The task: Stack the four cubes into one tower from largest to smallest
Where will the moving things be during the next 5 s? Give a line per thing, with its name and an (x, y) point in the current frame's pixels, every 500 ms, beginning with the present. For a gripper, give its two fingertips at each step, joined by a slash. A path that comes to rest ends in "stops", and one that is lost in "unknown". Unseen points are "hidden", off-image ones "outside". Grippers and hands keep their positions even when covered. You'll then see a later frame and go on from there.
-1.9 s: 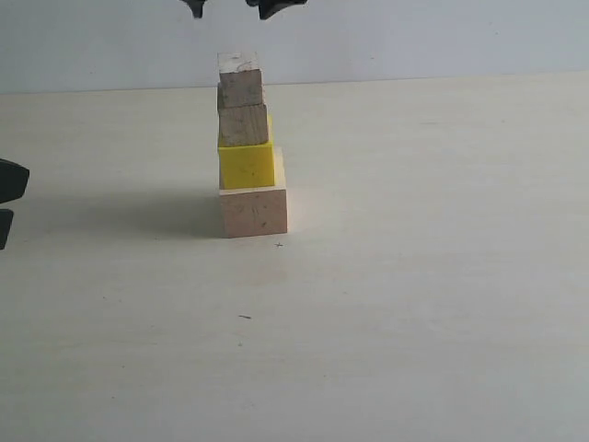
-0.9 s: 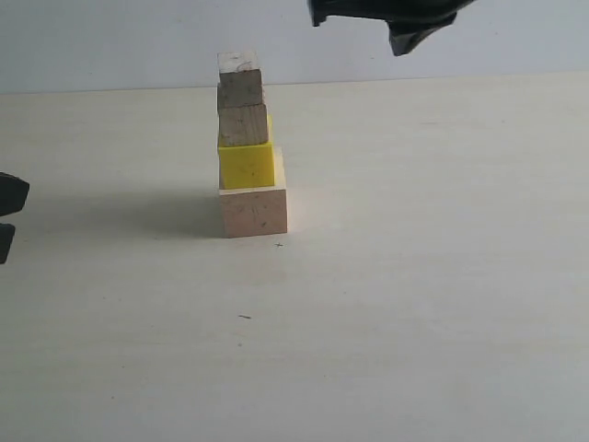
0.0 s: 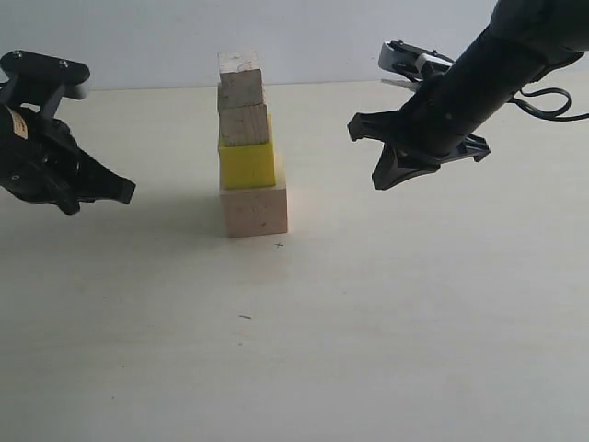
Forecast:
large pale wooden cube: (253, 192) (253, 192) (253, 192) (253, 192) (253, 192) (253, 192) (253, 192) (253, 192) (255, 192) (265, 195) (268, 195)
yellow cube: (246, 153) (246, 153) (246, 153) (246, 153) (246, 153) (246, 153) (246, 153) (247, 152) (249, 152) (260, 154) (263, 155)
medium wooden cube: (243, 114) (243, 114) (243, 114) (243, 114) (243, 114) (243, 114) (243, 114) (243, 113) (244, 113) (257, 115) (260, 116)
small wooden cube: (240, 79) (240, 79) (240, 79) (240, 79) (240, 79) (240, 79) (240, 79) (239, 78) (241, 78) (255, 80) (259, 81)
robot's left gripper: (97, 193)/(97, 194) (149, 198)/(150, 199) (139, 152)/(139, 152) (176, 163)/(176, 162) (208, 157)/(209, 157) (215, 171)/(215, 170) (221, 176)/(221, 176) (228, 185)/(228, 185) (230, 187)/(230, 187) (241, 194)/(241, 193) (240, 195)/(241, 194)

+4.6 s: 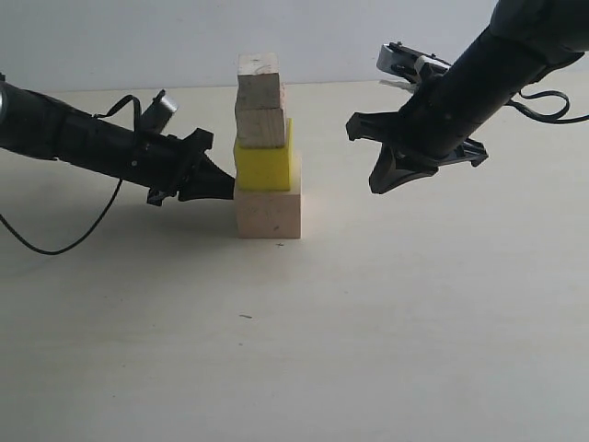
robot's left gripper: (241, 194)/(242, 194) (240, 192)/(240, 192) (239, 202)/(239, 201) (228, 209)/(228, 209) (241, 215)/(242, 215) (239, 202)/(239, 202) (239, 186)/(240, 186) (241, 181)/(241, 181) (241, 180)/(241, 180) stops

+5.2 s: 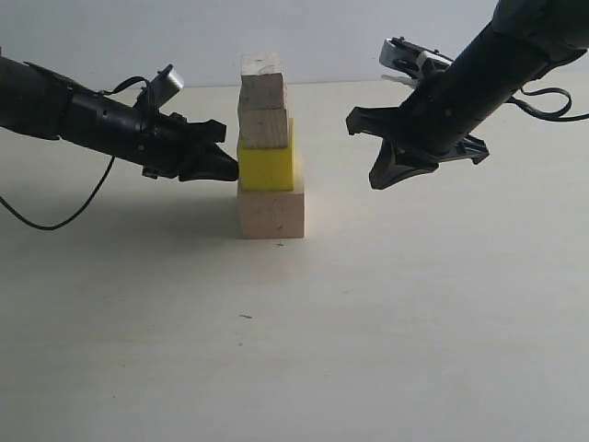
robot's left gripper: (241, 176)/(242, 176) (241, 176)/(241, 176) (242, 171)/(242, 171) (239, 174)/(239, 174) (152, 147)/(152, 146) (81, 54)/(81, 53) outside stops
robot's right gripper: (370, 183)/(370, 183) (370, 183)/(370, 183) (370, 183)/(370, 183) (370, 183)/(370, 183) (394, 159)/(394, 159) (495, 15)/(496, 15) outside stops

